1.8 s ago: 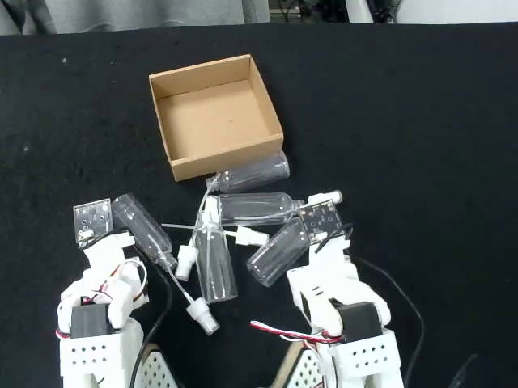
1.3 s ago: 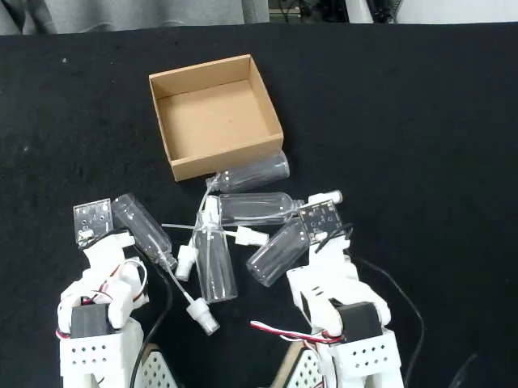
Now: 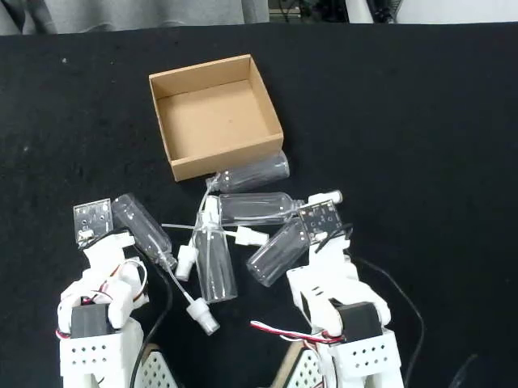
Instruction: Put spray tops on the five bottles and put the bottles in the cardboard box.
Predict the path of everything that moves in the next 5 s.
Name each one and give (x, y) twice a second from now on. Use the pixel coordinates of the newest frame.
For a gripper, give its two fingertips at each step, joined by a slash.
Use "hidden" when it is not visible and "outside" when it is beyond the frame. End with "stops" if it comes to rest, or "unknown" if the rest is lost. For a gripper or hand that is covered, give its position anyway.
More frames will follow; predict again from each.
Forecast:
right gripper: (308, 260)/(316, 258) (308, 260)/(316, 258) (308, 260)/(316, 258) (308, 260)/(316, 258) (314, 259)/(322, 257) (326, 252)/(335, 251) (328, 234)/(342, 229) (329, 216)/(356, 205) (319, 213)/(351, 200) (307, 217)/(350, 210) (293, 228)/(337, 230)

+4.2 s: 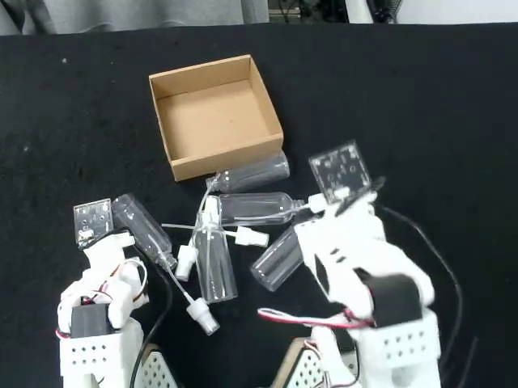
clear plastic bottle: (286, 253) (286, 253) (286, 253) (286, 253) (291, 254) (296, 255) (302, 254) (309, 253) (315, 261) (323, 271) (330, 272)
clear plastic bottle: (259, 209) (259, 209) (259, 209) (259, 209) (259, 209) (259, 209) (259, 209) (259, 209) (254, 213) (246, 216) (244, 217)
white spray top: (310, 205) (310, 205) (310, 205) (310, 205) (310, 205) (310, 205) (310, 205) (310, 205) (308, 214) (309, 226) (311, 228)
white spray top: (210, 226) (210, 226) (210, 226) (210, 226) (210, 226) (210, 226) (210, 226) (210, 226) (205, 226) (196, 226) (193, 226)
right gripper: (312, 217)/(350, 204) (303, 217)/(350, 215) (286, 234)/(328, 240) (282, 234)/(326, 242) (283, 240)/(325, 249) (283, 245)/(325, 256) (288, 250)/(327, 258) (293, 255)/(331, 259) (298, 264)/(334, 258) (306, 273)/(336, 258) (312, 275)/(339, 255)

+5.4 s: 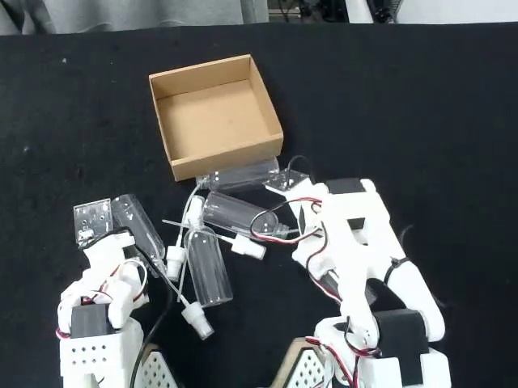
clear plastic bottle: (336, 272) (335, 273) (332, 275) (329, 277) (327, 265) (311, 238) (295, 210) (286, 195) (287, 198) (292, 209) (324, 196)
right gripper: (316, 275)/(341, 252) (315, 275)/(340, 253) (312, 274)/(338, 254) (308, 271)/(335, 251) (303, 258)/(330, 238) (290, 239)/(319, 217) (277, 219)/(308, 197) (269, 208)/(303, 183) (268, 208)/(304, 181) (271, 216)/(308, 187) (302, 194)/(345, 176)

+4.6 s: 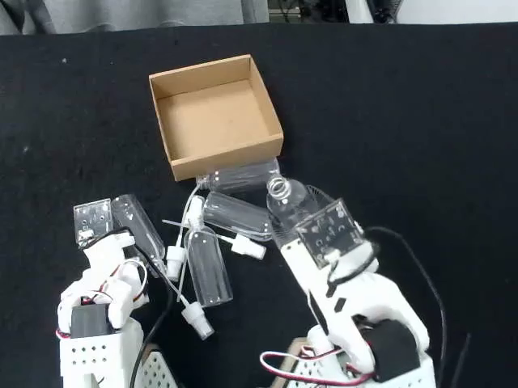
clear plastic bottle: (294, 209) (332, 192) (359, 184) (358, 185) (358, 185) (358, 185) (365, 184) (378, 183) (382, 183) (395, 185) (419, 188)
left gripper: (120, 273)/(128, 272) (120, 273)/(128, 272) (120, 273)/(128, 272) (121, 255)/(134, 255) (122, 237)/(140, 239) (135, 227)/(156, 232) (166, 233)/(185, 243) (195, 239)/(211, 255) (219, 242)/(229, 261) (232, 241)/(237, 262) (240, 238)/(243, 262)
right gripper: (272, 215)/(310, 187) (309, 189)/(354, 174) (337, 175)/(383, 171) (336, 175)/(383, 172) (335, 175)/(382, 172) (335, 175)/(382, 172) (343, 174)/(389, 172) (357, 172)/(402, 173) (361, 171)/(407, 173) (374, 172)/(420, 177) (399, 173)/(445, 183)

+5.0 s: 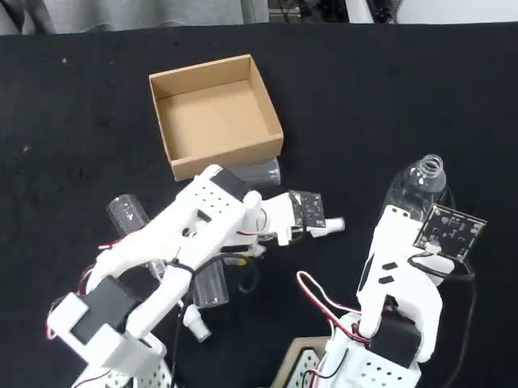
clear plastic bottle: (419, 188) (421, 186) (421, 186) (421, 186) (421, 186) (421, 186) (421, 186) (418, 185) (404, 183) (390, 180) (362, 178)
clear plastic bottle: (244, 217) hidden (248, 206) (248, 206) hidden hidden (248, 206) stops
clear plastic bottle: (205, 264) (205, 264) (207, 269) (207, 271) (207, 263) (216, 259) (227, 259) stops
white spray top: (235, 242) (235, 242) (235, 242) (235, 241) hidden hidden hidden hidden hidden (217, 137) (204, 127)
white spray top: (312, 229) (312, 229) (313, 202) (313, 191) stops
left gripper: (240, 238)/(243, 262) (253, 238)/(251, 263) (254, 238)/(253, 256) (255, 237)/(254, 252) (257, 223)/(259, 238) (267, 201)/(272, 214) (276, 173)/(284, 185) (269, 135)/(280, 144) (249, 122)/(264, 130) (230, 110)/(248, 115) (202, 102)/(224, 103)
right gripper: (399, 173)/(445, 183) (401, 171)/(448, 183) (401, 171)/(448, 183) (401, 171)/(448, 183) (401, 171)/(448, 183) (401, 171)/(448, 183) (401, 171)/(448, 183) (398, 171)/(445, 182) (385, 168)/(432, 178) (371, 165)/(418, 174) (343, 164)/(389, 168)

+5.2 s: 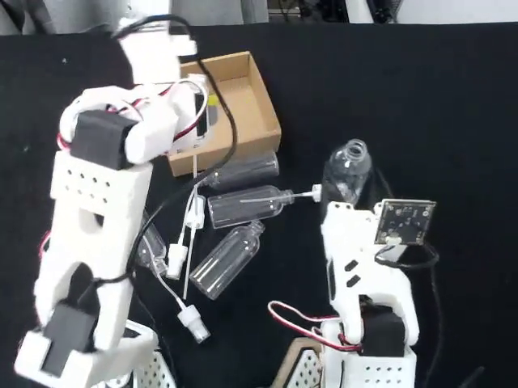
clear plastic bottle: (346, 177) (319, 178) (294, 187) (287, 192) (285, 195) (284, 198) (279, 200) (274, 202) (270, 204) stops
white spray top: (195, 120) (176, 108) (171, 102) (163, 104) (162, 107) (184, 118) (187, 120) (190, 121) (198, 127) (227, 149) (249, 167)
left gripper: (189, 99)/(212, 99) (163, 91)/(185, 82) (156, 94)/(178, 82) (148, 101)/(166, 86) (147, 106)/(166, 92) (171, 116)/(192, 101) (172, 117)/(195, 103) (174, 117)/(198, 105) (181, 122)/(206, 112) (210, 140)/(234, 137) (233, 154)/(257, 158)
right gripper: (327, 164)/(374, 166) (299, 169)/(344, 163) (275, 182)/(316, 169) (267, 189)/(307, 172) (265, 194)/(303, 174) (264, 196)/(301, 176) (258, 199)/(295, 178) (253, 201)/(289, 180) (248, 203)/(285, 181) stops

